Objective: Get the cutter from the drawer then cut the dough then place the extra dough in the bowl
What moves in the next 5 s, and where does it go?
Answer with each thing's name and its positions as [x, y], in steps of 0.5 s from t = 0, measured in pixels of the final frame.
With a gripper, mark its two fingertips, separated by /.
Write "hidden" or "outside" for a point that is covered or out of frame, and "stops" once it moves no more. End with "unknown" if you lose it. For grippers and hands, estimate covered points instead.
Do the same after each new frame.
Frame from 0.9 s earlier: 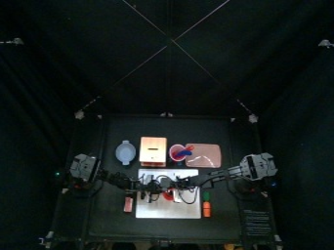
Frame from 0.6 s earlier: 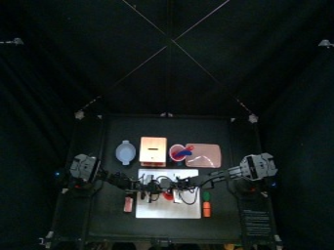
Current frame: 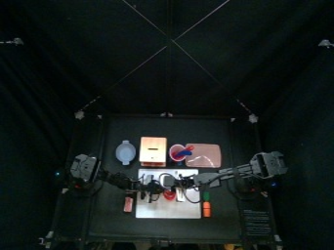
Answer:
red round cutter: [169, 193] [184, 186] [189, 183] [189, 185] stops
right gripper: [168, 189]/[168, 193] [181, 183]/[181, 185] [186, 180]/[186, 182] [185, 181]/[185, 185] [184, 182]/[184, 186] [183, 182]/[183, 185] stops

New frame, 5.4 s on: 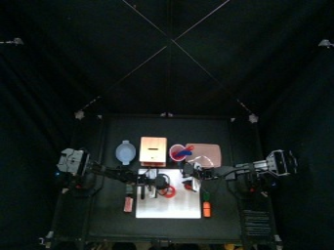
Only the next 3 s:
red dough ring: [169, 192] [162, 179] [146, 161] [130, 153] [127, 152] [125, 152] [123, 152]
left gripper: [166, 189]/[165, 191] [164, 175]/[163, 177] [146, 157]/[146, 159] [130, 149]/[131, 151] [128, 148]/[129, 151] stops
right gripper: [182, 182]/[183, 183] [182, 179]/[182, 181] [182, 179]/[182, 180] [181, 178]/[182, 180] [180, 178]/[181, 180] [178, 177]/[178, 178] [176, 176]/[176, 177]

